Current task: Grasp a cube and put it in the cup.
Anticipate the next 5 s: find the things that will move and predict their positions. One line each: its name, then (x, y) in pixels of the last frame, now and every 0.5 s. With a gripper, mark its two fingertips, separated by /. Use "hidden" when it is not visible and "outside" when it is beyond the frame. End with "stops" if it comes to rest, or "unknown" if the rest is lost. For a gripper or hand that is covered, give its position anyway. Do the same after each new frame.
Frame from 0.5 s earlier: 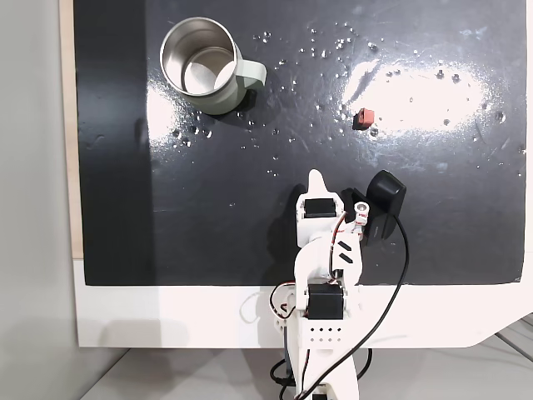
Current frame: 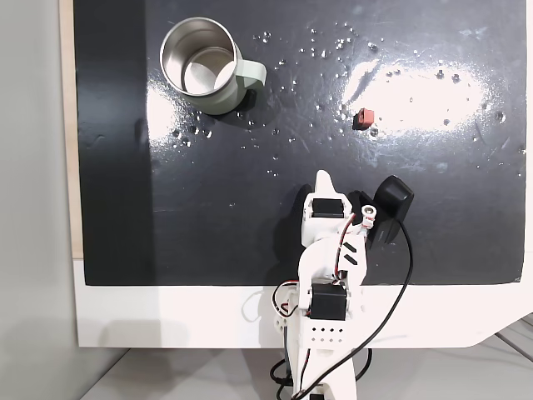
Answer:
gripper: (327, 175)/(327, 175) (324, 177)/(325, 177) (331, 165)/(331, 165) (364, 129)/(364, 129) (363, 119)/(363, 119) (371, 126)/(373, 113) (368, 134)/(375, 100) (366, 132)/(372, 100) (364, 135)/(368, 107) (367, 136)/(368, 128) (373, 127)/(375, 118)

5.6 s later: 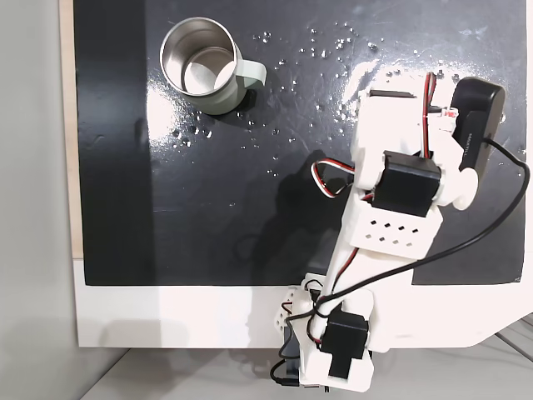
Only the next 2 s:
gripper: (372, 112)/(374, 102) (312, 68)/(312, 56) (235, 45)/(233, 34) (196, 53)/(193, 43) (192, 65)/(181, 36)

